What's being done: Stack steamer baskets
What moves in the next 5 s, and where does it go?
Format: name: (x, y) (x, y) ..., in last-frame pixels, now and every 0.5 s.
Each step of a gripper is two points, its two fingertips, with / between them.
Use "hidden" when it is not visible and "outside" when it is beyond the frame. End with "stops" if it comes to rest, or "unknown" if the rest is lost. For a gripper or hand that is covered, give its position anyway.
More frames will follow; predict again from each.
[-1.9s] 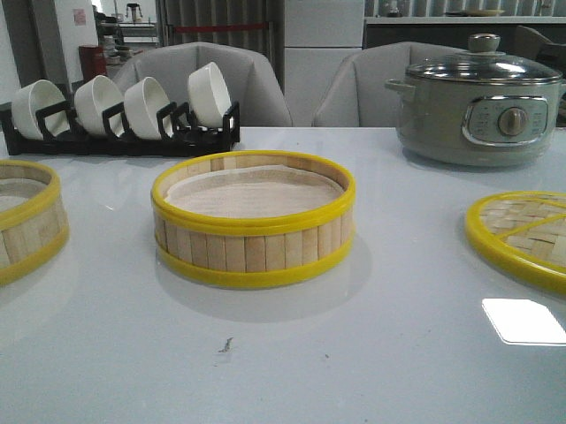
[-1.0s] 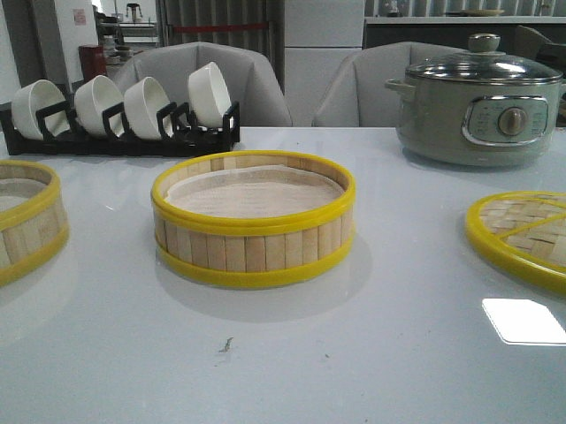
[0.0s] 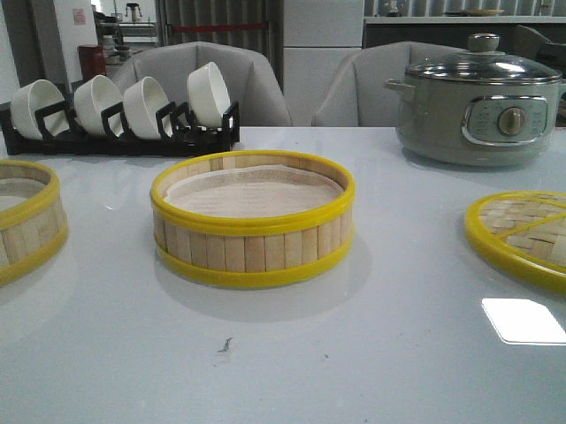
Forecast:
bamboo steamer basket with yellow rims: (21, 222) (21, 222) (21, 222) (21, 222) (21, 222) (36, 197) (146, 153) (234, 166) (241, 164) (243, 164) (249, 166)
robot's left gripper: outside outside/(16, 173) (11, 199)/(47, 202) (11, 202)/(47, 204) (12, 215)/(48, 217) (46, 193)/(59, 194) (195, 85)/(206, 86) (302, 159)/(314, 161) (311, 153)/(323, 155) (315, 152)/(327, 154) (321, 150)/(334, 152)

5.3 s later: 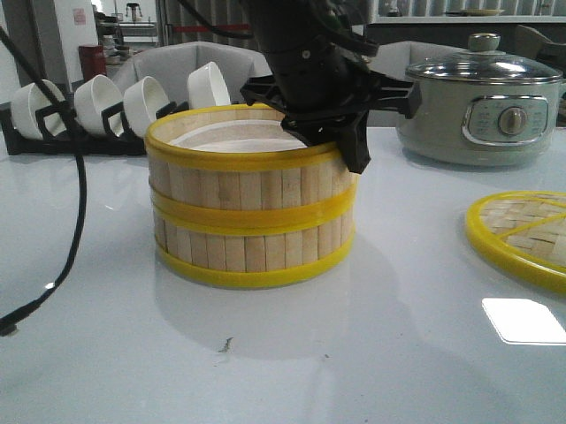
robot's left gripper: (323, 162)/(335, 164) (325, 155)/(337, 157) (324, 128)/(353, 132) (318, 97)/(358, 104) (273, 36)/(306, 43) outside outside outside outside outside outside

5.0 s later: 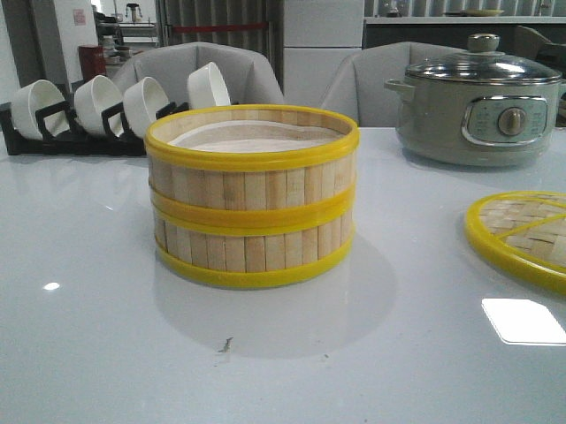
robot's right gripper: outside outside outside outside outside outside outside (561, 148)/outside outside outside outside

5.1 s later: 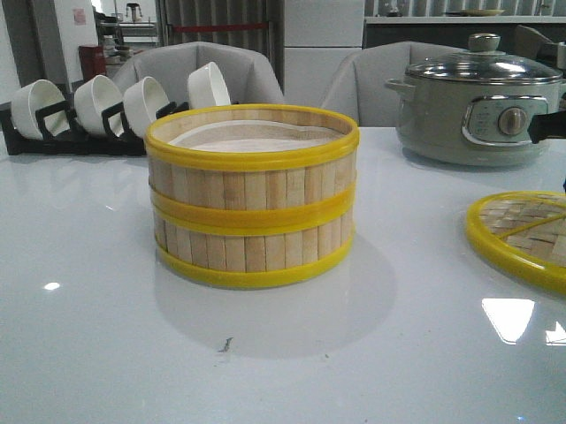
woven steamer lid with yellow rim: (541, 239) (541, 239) (539, 237) (511, 108) (414, 111) (316, 114) (252, 121) stops
robot's right gripper: outside outside outside (531, 62)/(558, 63) outside (248, 44)/(270, 46) (245, 66)/(266, 67) (243, 73)/(264, 74) (233, 71)/(270, 73) outside outside

